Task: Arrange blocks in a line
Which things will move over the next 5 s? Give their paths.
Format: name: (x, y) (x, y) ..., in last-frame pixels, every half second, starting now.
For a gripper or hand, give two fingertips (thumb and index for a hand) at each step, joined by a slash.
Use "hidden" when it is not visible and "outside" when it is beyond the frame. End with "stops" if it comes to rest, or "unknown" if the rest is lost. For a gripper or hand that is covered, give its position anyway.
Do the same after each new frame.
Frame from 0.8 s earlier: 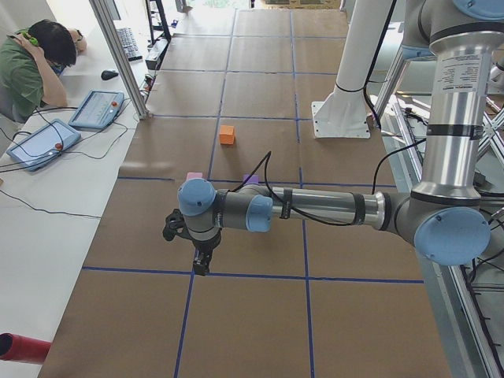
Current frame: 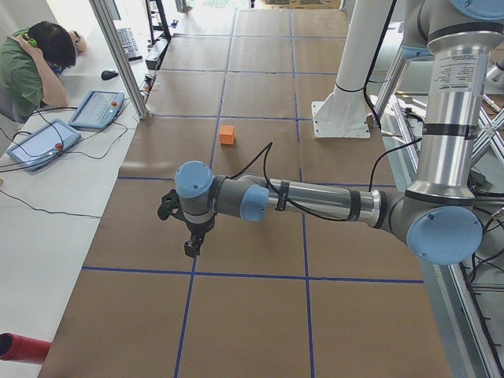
orange block: (227, 135) (227, 135) (227, 135) (227, 135) (227, 135) (227, 135) (220, 147) (215, 160) (216, 178) (217, 184) (217, 184)
black robot gripper: (190, 257)/(194, 253) (205, 208)/(208, 204) (220, 160)/(222, 154) (228, 138)/(228, 132) (228, 141)/(228, 134) (227, 144)/(228, 137) (221, 156)/(222, 148) (215, 168)/(217, 161) (216, 185)/(217, 178) (206, 193)/(208, 186) (193, 197)/(196, 191)
human hand on the right: (76, 43)/(79, 36) (75, 41)/(76, 34) (75, 40)/(72, 32) (75, 39)/(72, 31) (75, 39)/(73, 31) (76, 39)/(75, 32) (76, 41)/(76, 34) (76, 42)/(77, 37) (77, 46)/(79, 49) (80, 52)/(83, 56) (83, 59)/(89, 62)

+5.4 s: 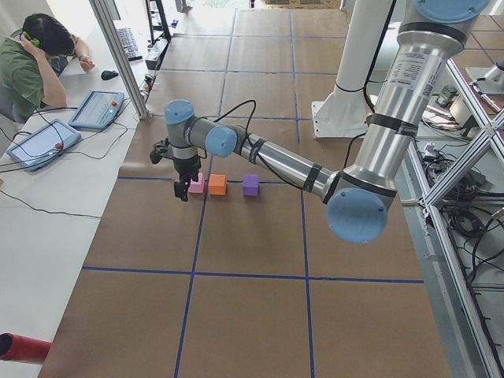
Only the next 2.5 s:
black robot gripper: (183, 201)/(187, 195) (188, 233)/(193, 228) (194, 266)/(199, 261) (197, 283)/(203, 278) (199, 284)/(205, 279) (200, 285)/(207, 281)

